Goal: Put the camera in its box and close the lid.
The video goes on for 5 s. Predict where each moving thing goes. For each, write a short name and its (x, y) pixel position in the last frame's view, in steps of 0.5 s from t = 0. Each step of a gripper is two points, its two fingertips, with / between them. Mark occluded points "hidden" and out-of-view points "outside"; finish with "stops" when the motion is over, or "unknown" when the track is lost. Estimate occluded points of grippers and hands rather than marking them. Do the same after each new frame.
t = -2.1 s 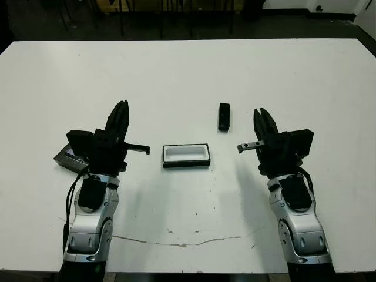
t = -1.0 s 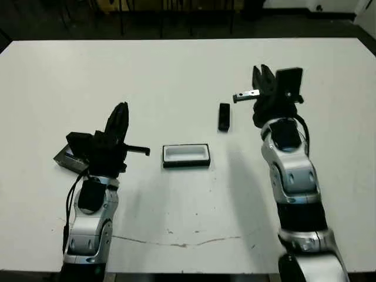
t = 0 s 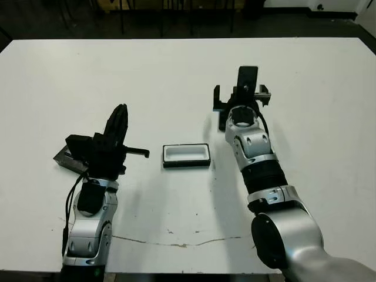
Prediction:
small black camera: (224, 117) (224, 117) (224, 117) (234, 116) (238, 112) (242, 108) (238, 89) (217, 100) (201, 120) (192, 136) (188, 146)
right gripper: (218, 85)/(262, 85) (214, 107)/(255, 102) (215, 109)/(256, 106) (227, 108)/(243, 110) (230, 105)/(247, 105) (233, 102)/(251, 101) (226, 87)/(243, 82) (205, 106)/(215, 91) (190, 128)/(194, 111) (181, 145)/(183, 128) (177, 155)/(180, 139)

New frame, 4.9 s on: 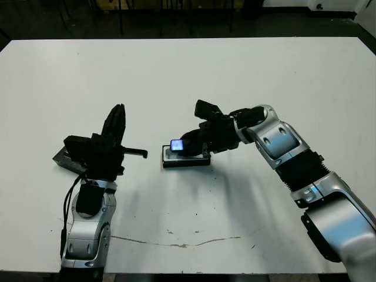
small black camera: (189, 145) (185, 151) stops
left gripper: (118, 105)/(123, 104) (118, 105)/(123, 104) (119, 105)/(123, 104) (119, 105)/(123, 105) (119, 105)/(123, 105) (106, 98)/(112, 97) (18, 81)/(26, 83) (13, 93)/(19, 98) (21, 164)/(25, 170) (34, 170)/(37, 175) (46, 175)/(49, 180)
right gripper: (178, 155)/(180, 137) (175, 159)/(177, 143) (175, 159)/(177, 143) (176, 164)/(174, 145) (186, 168)/(179, 130) (210, 82)/(237, 48) (232, 105)/(249, 90) (240, 101)/(244, 97) (246, 99)/(250, 95) stops

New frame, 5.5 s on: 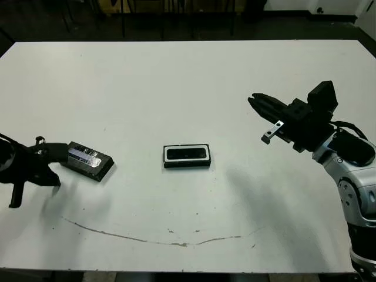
black box lid: (83, 162) (94, 156) (104, 151) (112, 147) (120, 148) (129, 149) (130, 150) stops
left gripper: (59, 180)/(60, 185) (73, 165)/(75, 170) (87, 150)/(89, 155) (98, 141)/(101, 145) (109, 138)/(111, 142) (116, 132)/(119, 137) (107, 119)/(115, 127) (98, 106)/(110, 116) (103, 116)/(128, 136) (102, 123)/(130, 158) (107, 130)/(137, 162)
right gripper: (248, 98)/(252, 94) (248, 99)/(252, 95) (247, 100)/(252, 95) (247, 101)/(251, 97) (247, 102)/(251, 98) (246, 102)/(251, 98) (246, 102)/(250, 98) (245, 102)/(249, 98) (244, 103)/(248, 99) stops

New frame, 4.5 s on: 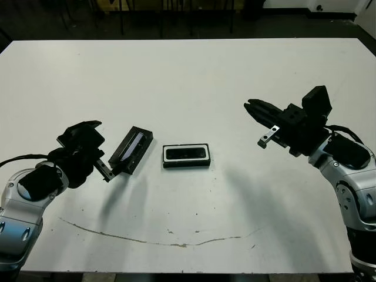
black box lid: (132, 150) (132, 150) (132, 150) (132, 150) (132, 150) (132, 150) (132, 150) (135, 149) (131, 116) (149, 119) (163, 140)
left gripper: (102, 123)/(130, 158) (107, 130)/(137, 162) (113, 138)/(144, 167) (117, 145)/(148, 170) (118, 147)/(149, 167) (121, 146)/(151, 161) (122, 146)/(151, 154) (123, 143)/(146, 157) (118, 108)/(141, 129) (141, 107)/(153, 133) (156, 129)/(163, 153)

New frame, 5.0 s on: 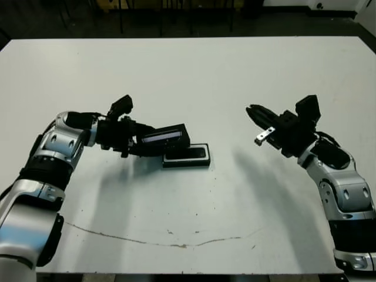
black box lid: (163, 140) (167, 149) (175, 149) (182, 150) (189, 152) (192, 154) (187, 155) stops
left gripper: (156, 129)/(163, 153) (160, 139)/(167, 162) (167, 140)/(175, 164) (175, 140)/(183, 166) (182, 140)/(189, 167) (188, 141)/(192, 169) (192, 141)/(193, 173) (168, 125)/(177, 156) (144, 110)/(161, 139) (120, 94)/(145, 122) (179, 119)/(192, 127)

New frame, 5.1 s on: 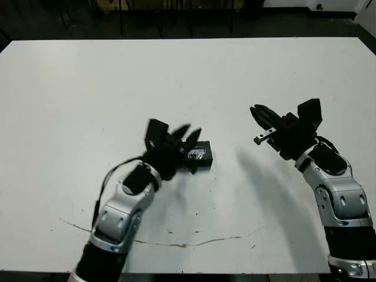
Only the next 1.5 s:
left gripper: (190, 125)/(201, 128) (195, 144)/(199, 146) (166, 120)/(170, 121) (126, 87)/(131, 89)

